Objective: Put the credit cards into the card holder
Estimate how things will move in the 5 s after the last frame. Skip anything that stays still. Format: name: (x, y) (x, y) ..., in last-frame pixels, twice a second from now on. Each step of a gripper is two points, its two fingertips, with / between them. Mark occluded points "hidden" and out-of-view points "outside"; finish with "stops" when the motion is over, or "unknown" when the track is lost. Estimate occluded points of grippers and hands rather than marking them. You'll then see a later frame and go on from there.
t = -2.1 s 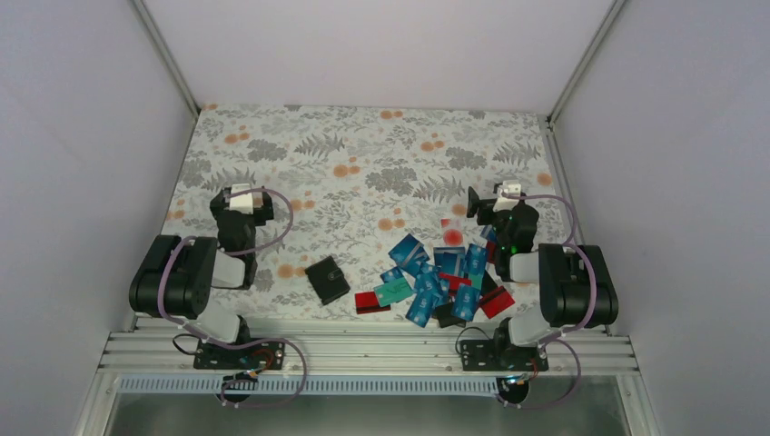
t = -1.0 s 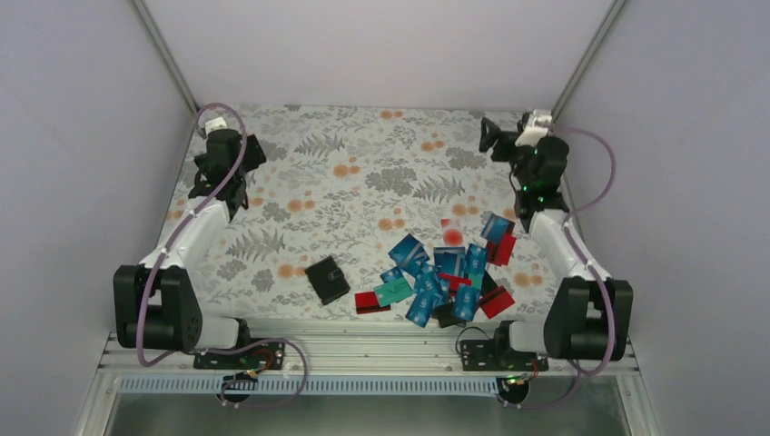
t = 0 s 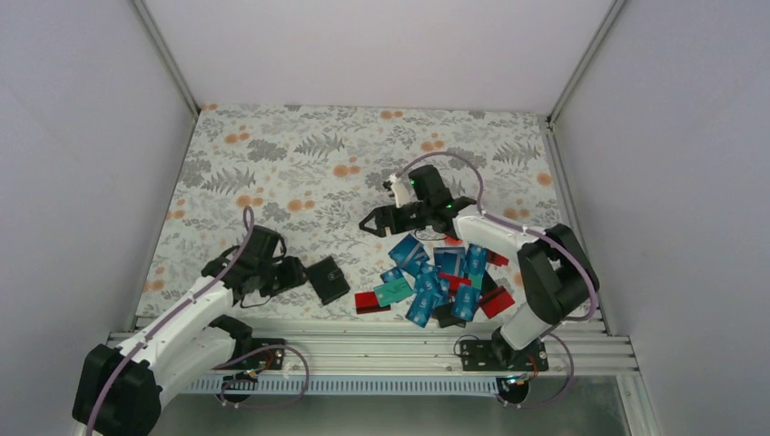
black card holder: (327, 279) (327, 278) (328, 270) (334, 245) (344, 234) (346, 229) (342, 215) (337, 207) (331, 202) (336, 199) (338, 201)
robot's left gripper: (293, 281)/(309, 274) (305, 286)/(315, 282) (313, 271)/(314, 271) (322, 243)/(323, 242) (331, 233)/(332, 233) (326, 227)/(338, 230) (328, 224)/(343, 230) (332, 222)/(334, 223) (328, 217)/(330, 217) (332, 214)/(335, 215) (334, 215)/(337, 216)
robot's right gripper: (361, 225)/(380, 221) (359, 238)/(378, 235) (357, 244)/(374, 240) (347, 245)/(361, 240) (340, 233)/(347, 230) (346, 230)/(347, 229) (342, 213)/(342, 211) (342, 201)/(355, 191) (345, 202)/(362, 195) (339, 205)/(354, 201) (340, 198)/(358, 193)

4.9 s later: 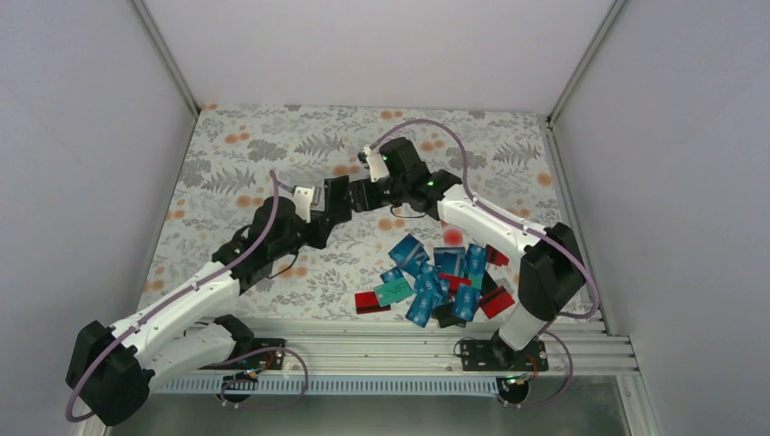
black card holder: (338, 200) (333, 211) (339, 194) (339, 196) (339, 197) (340, 205) (340, 222) (340, 231) stops
robot's left gripper: (334, 215)/(337, 216) (331, 224)/(334, 224) (334, 209)/(337, 210) (334, 211)/(337, 211) (334, 212)/(337, 213) (334, 215)/(337, 215) (333, 233)/(337, 233) (302, 248)/(334, 247) (315, 235)/(349, 238) (318, 232)/(351, 236) (314, 228)/(347, 232)
robot's right gripper: (340, 198)/(358, 193) (341, 207)/(359, 203) (383, 228)/(401, 226) (363, 213)/(375, 207) (349, 201)/(361, 198) (355, 205)/(356, 205) (359, 225)/(360, 225) (357, 232)/(358, 232) stops

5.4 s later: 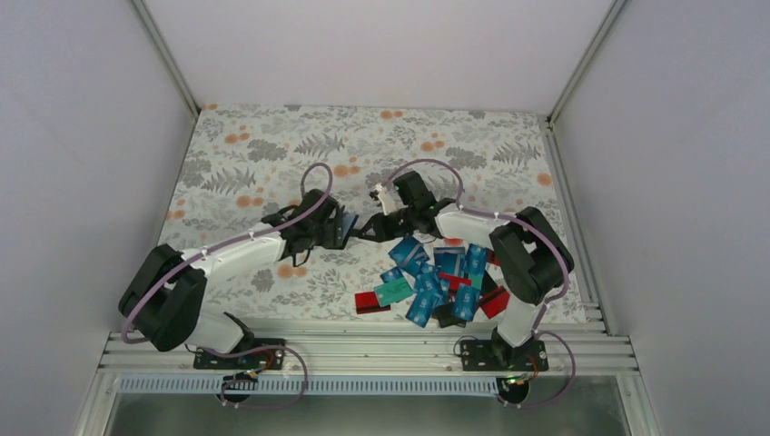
robot's left gripper: (305, 226)/(338, 228) (285, 224)/(317, 221) (277, 240)/(307, 235) (288, 238)/(313, 233) (288, 238)/(313, 233) (288, 239)/(313, 234) (289, 239)/(313, 235) (285, 240)/(310, 234) (283, 239)/(308, 233) (303, 238)/(327, 237) (353, 248)/(368, 256)
robot's right gripper: (359, 235)/(360, 235) (361, 236)/(362, 235) (370, 229)/(371, 229) (369, 216)/(378, 215) (361, 209)/(368, 208) (352, 217)/(358, 216) (333, 223)/(338, 221) (317, 231)/(327, 228) (316, 228)/(328, 224) (337, 228)/(350, 224) (389, 257)/(410, 254)

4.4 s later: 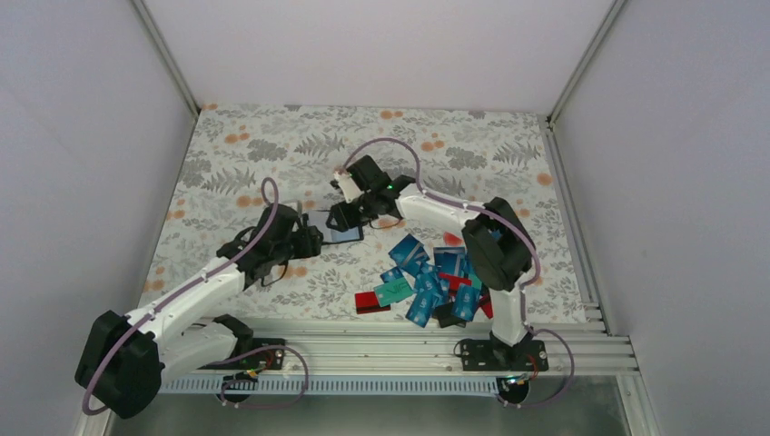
blue credit card: (420, 310) (420, 310) (420, 310) (420, 310) (421, 310) (421, 308) (422, 305) (432, 291) (390, 223) (371, 214) (366, 222)
robot's left gripper: (297, 238)/(322, 236) (344, 245)/(362, 252) (393, 268)/(400, 275) (418, 283)/(422, 287) (419, 295)/(422, 298) (421, 295)/(424, 297) (422, 293)/(425, 296) (402, 241)/(408, 245) (362, 215)/(371, 226) (351, 217)/(357, 231) (357, 217)/(360, 223)
robot's right gripper: (328, 224)/(341, 219) (384, 252)/(404, 248) (405, 302)/(424, 304) (410, 320)/(428, 326) (411, 325)/(429, 332) (414, 324)/(424, 328) (420, 320)/(421, 321) (411, 279)/(411, 279) (378, 229)/(379, 229) (369, 234)/(369, 234) (367, 247)/(367, 246)

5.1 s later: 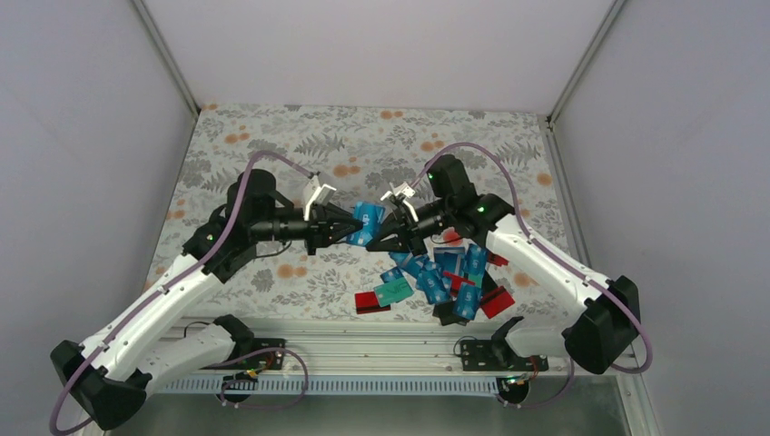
blue credit card: (365, 224) (350, 201) (330, 206) (317, 215) (318, 217) (321, 217) (323, 219) (324, 221) (326, 222) (327, 223) (332, 223)
robot's left gripper: (360, 221)/(361, 224) (351, 203)/(351, 203) (328, 205)/(329, 205) (316, 214)/(316, 214) (317, 215)/(318, 215) (321, 216)/(321, 216) (324, 218)/(324, 218) (325, 221)/(326, 221) (327, 223)/(327, 223) stops
robot's right gripper: (367, 248)/(367, 247) (367, 226)/(372, 210) (365, 208)/(376, 205) (338, 207)/(346, 206) (348, 212)/(354, 211) (358, 219)/(362, 219) stops

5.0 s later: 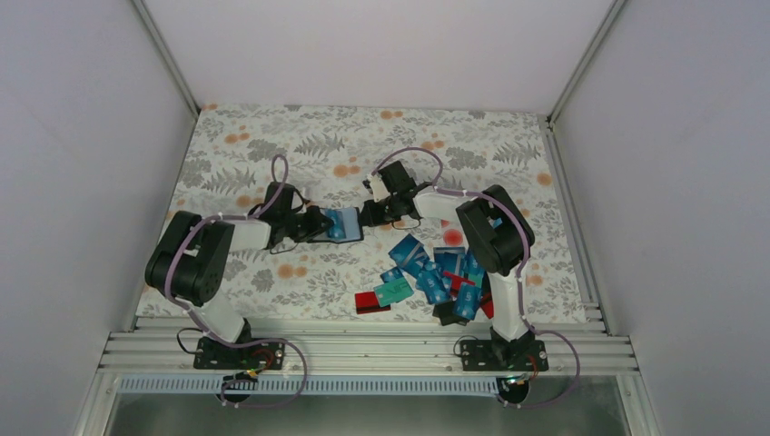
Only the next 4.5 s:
robot's left gripper: (332, 224)/(333, 224) (336, 224)/(336, 224) (341, 224)/(341, 223) (344, 224)/(346, 223) (334, 231)/(349, 223) (321, 232)/(339, 226) (328, 229)/(330, 229) (332, 225)/(332, 225) stops

